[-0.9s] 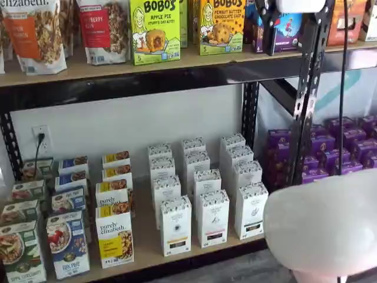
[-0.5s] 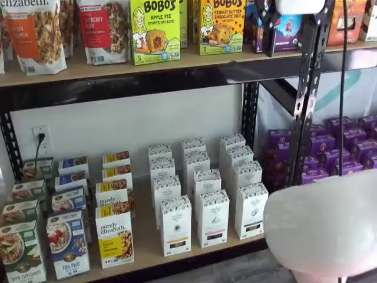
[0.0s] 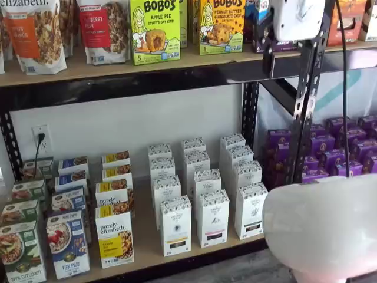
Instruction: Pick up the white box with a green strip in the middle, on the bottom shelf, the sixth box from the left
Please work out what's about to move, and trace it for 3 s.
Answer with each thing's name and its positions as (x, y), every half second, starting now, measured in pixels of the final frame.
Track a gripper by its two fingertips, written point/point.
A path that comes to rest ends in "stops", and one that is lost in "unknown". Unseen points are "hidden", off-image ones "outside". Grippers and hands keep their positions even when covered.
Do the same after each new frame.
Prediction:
robot gripper with black fingers: (269, 78)/(304, 77) (261, 119)/(295, 117) (250, 155)/(281, 152) (247, 171)/(275, 166) (244, 183)/(270, 178) (242, 193)/(266, 189) (245, 200)/(268, 195)

